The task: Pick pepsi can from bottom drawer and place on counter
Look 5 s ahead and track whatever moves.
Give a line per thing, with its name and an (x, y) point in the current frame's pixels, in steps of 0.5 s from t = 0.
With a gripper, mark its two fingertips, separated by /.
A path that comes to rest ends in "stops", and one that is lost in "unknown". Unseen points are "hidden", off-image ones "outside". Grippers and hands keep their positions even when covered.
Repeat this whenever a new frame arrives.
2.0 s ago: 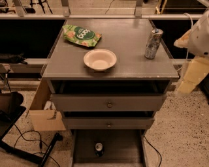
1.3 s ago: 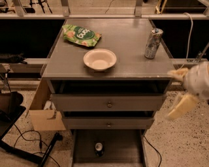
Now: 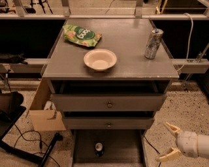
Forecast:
robot gripper: (156, 159)/(164, 123) (152, 157)/(159, 122) (141, 153)/(146, 120) (134, 156)/(138, 124) (131, 158)/(135, 127) (127, 158)/(129, 128) (118, 162)/(120, 133) (112, 163)/(114, 135) (105, 163)/(109, 135) (100, 162)/(105, 135) (96, 163)/(101, 136)

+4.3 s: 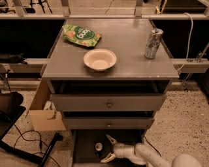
blue pepsi can: (99, 149) (99, 149) (99, 150) (102, 150) (109, 149) (117, 149) (128, 149) (131, 141) (134, 133) (132, 121) (131, 108)
robot gripper: (101, 162)/(106, 135) (97, 163)/(103, 136) (95, 159)/(99, 139) (97, 154)/(100, 142) (105, 154)/(108, 141) (112, 153)/(116, 140) (123, 153)/(127, 139) (125, 145)/(129, 130) (127, 137)/(132, 121) (125, 124)/(131, 108) (123, 111)/(130, 95)

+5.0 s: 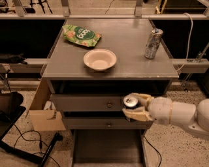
blue pepsi can: (131, 108) (131, 80) (132, 52) (130, 32) (124, 27) (112, 15) (104, 11) (107, 16) (110, 23) (111, 31) (112, 36)
robot gripper: (123, 111)/(130, 95) (122, 81)/(131, 66) (122, 50)/(133, 37) (120, 28)/(132, 17) (113, 24)/(127, 12) (101, 8)/(115, 3) (94, 3)/(108, 0) (97, 10)/(111, 6) (102, 18)/(115, 14) (103, 27)/(117, 22) (104, 32)/(118, 26)

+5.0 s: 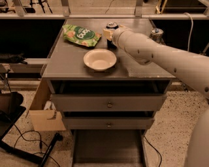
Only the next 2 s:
robot gripper: (104, 32)/(118, 26) (101, 32)/(120, 26) (95, 34)/(126, 25) (98, 28)/(133, 17) (101, 23)/(139, 9)

